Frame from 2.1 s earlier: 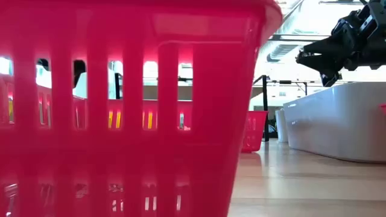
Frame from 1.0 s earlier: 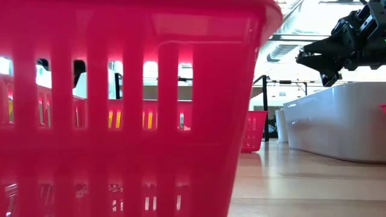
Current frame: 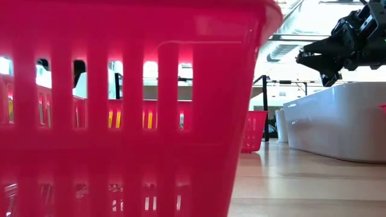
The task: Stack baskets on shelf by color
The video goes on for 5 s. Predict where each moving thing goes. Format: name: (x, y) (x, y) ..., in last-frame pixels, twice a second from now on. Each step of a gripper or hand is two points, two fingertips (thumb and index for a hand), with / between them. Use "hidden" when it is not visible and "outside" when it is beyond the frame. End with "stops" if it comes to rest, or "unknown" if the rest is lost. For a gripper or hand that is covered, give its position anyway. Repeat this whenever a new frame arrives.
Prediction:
pink slotted basket: (236, 131) (236, 131) (236, 131) (236, 131) (236, 131) (236, 131) (236, 131) (238, 131) (239, 127) (226, 95) hidden
right gripper: (303, 48)/(296, 60) (303, 48)/(296, 60) (302, 37)/(297, 54) (299, 2)/(294, 16) (264, 0)/(262, 2) (236, 28)/(243, 32) (220, 69)/(238, 72) (232, 106)/(242, 107) (240, 125)/(246, 125) (229, 93)/(234, 94) outside

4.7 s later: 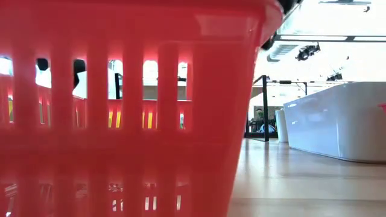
right gripper: (220, 74)/(225, 75) outside outside (214, 63)/(219, 64) (217, 70)/(221, 71) (215, 71)/(227, 72) (214, 63)/(229, 65) (214, 48)/(229, 51) (211, 21)/(228, 25) outside outside
left gripper: (96, 48)/(101, 61) (96, 48)/(101, 61) (96, 48)/(101, 61) (96, 48)/(101, 61) (96, 48)/(101, 61) (96, 48)/(101, 61) (96, 47)/(101, 60) (96, 43)/(101, 56) (96, 31)/(101, 45) outside outside

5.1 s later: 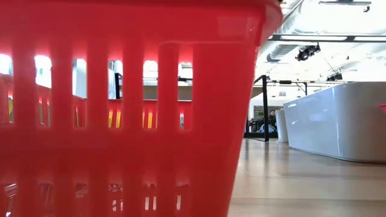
beige basket: (47, 118) (47, 118) (47, 118) (47, 118) (53, 94) (75, 72) hidden hidden hidden (158, 70) (158, 71)
left gripper: outside (48, 54)/(60, 63) (41, 87)/(60, 90) (42, 108)/(53, 108) (35, 87)/(40, 87) (60, 63)/(65, 63) outside outside outside (145, 68)/(148, 68) (145, 69)/(151, 69)

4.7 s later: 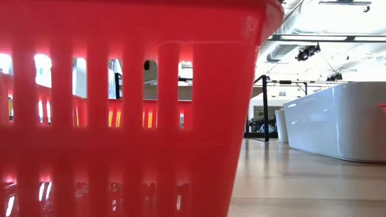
right gripper: outside outside outside outside outside outside outside outside outside (136, 116)/(157, 122) (145, 117)/(150, 119)
left gripper: (145, 68)/(148, 68) (146, 70)/(153, 69) (146, 72)/(158, 70) outside outside outside outside outside outside outside outside

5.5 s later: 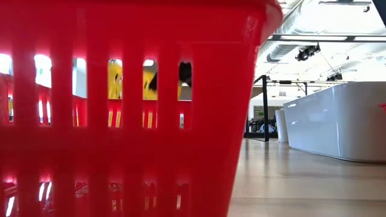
yellow slotted basket: (140, 96) (163, 70) (177, 49) hidden hidden (190, 68) (189, 72) stops
right gripper: (149, 87)/(153, 90) (167, 59)/(171, 61) outside outside outside outside outside outside outside outside outside

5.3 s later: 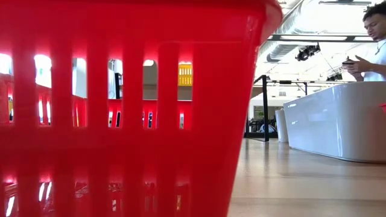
hand on the right: (355, 55)/(345, 62) (353, 56)/(343, 63) (349, 58)/(341, 65) (348, 60)/(339, 67) (348, 61)/(339, 67) stops

